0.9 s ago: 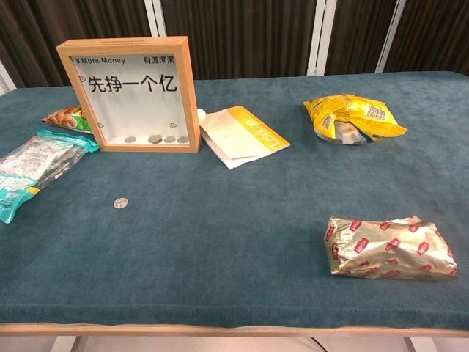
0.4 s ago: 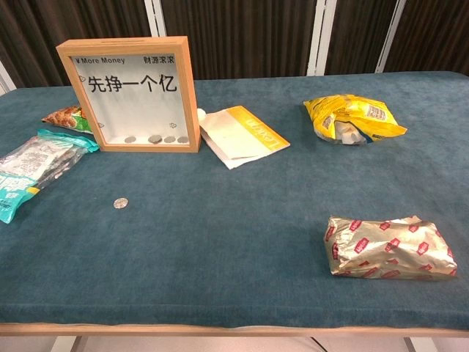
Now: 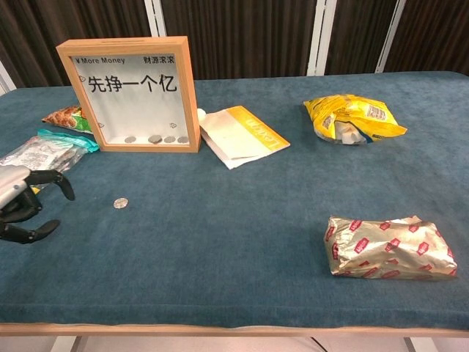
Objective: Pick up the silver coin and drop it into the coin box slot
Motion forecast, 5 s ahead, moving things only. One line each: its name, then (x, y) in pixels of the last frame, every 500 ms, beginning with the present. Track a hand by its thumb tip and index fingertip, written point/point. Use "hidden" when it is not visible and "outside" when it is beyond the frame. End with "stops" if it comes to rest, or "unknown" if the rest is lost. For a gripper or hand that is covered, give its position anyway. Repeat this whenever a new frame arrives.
silver coin: (121, 203) (121, 203) (121, 203) (121, 203) (121, 203) (121, 203) (116, 203) (113, 201) (113, 197) (111, 161) (80, 27)
left robot hand: (58, 221)/(73, 198) (94, 220)/(106, 196) (106, 219)/(118, 196) (111, 214)/(122, 197) (114, 213)/(123, 198) (115, 212)/(123, 199) (113, 209)/(118, 200) (111, 205)/(114, 199) (111, 199)/(114, 194) (108, 165)/(111, 158) (77, 32)/(80, 23)

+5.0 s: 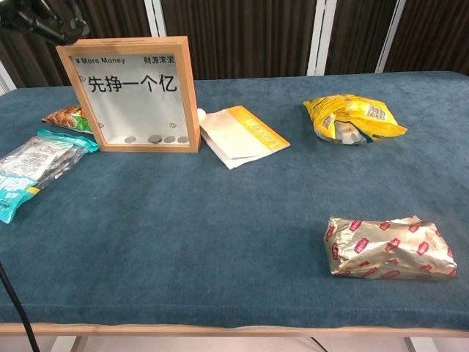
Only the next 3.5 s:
silver coin: (80, 27) (111, 7) (127, 27) (130, 33) (128, 35) (133, 75) (139, 133) (136, 133)
left robot hand: (77, 32)/(80, 23) (108, 12)/(111, 4) (122, 33)/(127, 21) (126, 37)/(130, 27) (125, 38)/(129, 29) (121, 35)/(126, 22) (76, 35)/(91, 17) (15, 43)/(45, 26)

